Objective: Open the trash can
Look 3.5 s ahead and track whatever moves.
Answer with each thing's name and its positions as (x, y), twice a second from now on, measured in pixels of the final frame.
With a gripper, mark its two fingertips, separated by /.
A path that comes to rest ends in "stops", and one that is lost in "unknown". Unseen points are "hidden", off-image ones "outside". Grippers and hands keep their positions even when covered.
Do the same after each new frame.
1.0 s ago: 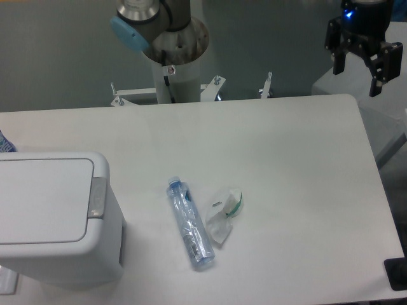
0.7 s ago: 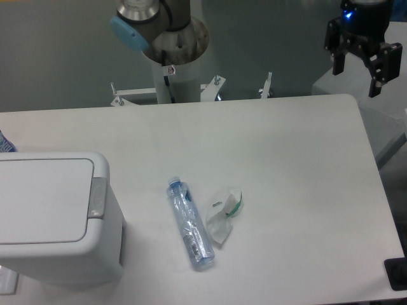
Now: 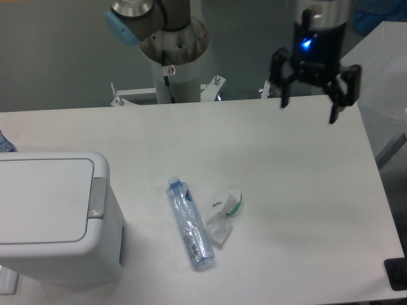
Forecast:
gripper: (334, 118)/(289, 104) (270, 160)/(219, 152) (205, 187)/(153, 180) (161, 208)/(108, 201) (153, 216)/(101, 208) (150, 219)/(98, 212) stops

